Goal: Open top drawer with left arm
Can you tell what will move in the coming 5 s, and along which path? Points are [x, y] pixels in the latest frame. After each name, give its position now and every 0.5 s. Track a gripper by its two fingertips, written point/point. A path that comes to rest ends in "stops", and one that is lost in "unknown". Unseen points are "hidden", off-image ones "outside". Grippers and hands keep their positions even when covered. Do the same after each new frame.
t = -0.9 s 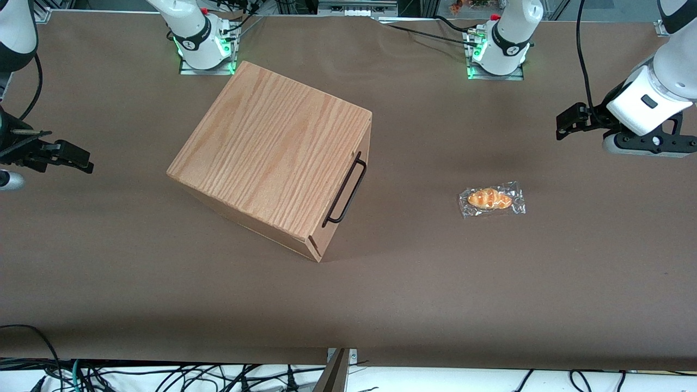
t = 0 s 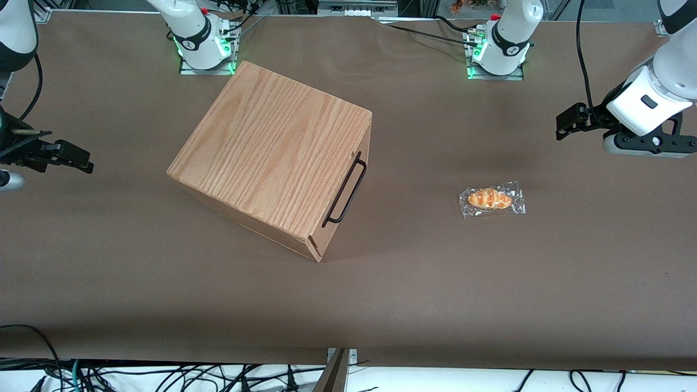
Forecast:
gripper: [558, 136]/[602, 138] [558, 133]/[601, 136] [557, 134]/[600, 136] [552, 140]/[594, 142] [508, 144]/[548, 151] [415, 156]/[450, 167] [365, 174]/[398, 185] [354, 185]/[386, 197] [351, 186]/[382, 199] [348, 188]/[380, 202] [350, 190]/[380, 205]

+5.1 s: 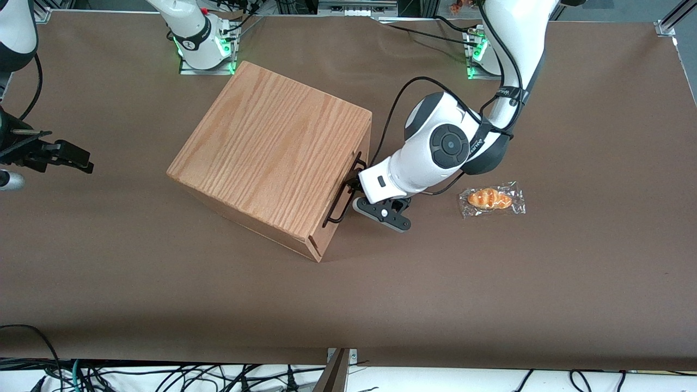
wooden top drawer with black handle: [290, 161] [311, 171] [342, 184] [360, 192] [369, 196] stops
gripper: [351, 191]/[381, 206] [371, 202]/[401, 218] [402, 217]/[432, 233] [422, 227]/[453, 242] [426, 228]/[457, 244] [426, 227]/[456, 242] [427, 225]/[457, 240] [431, 222]/[461, 235] [482, 205]/[516, 218] [527, 181]/[568, 193] [555, 177]/[599, 186]

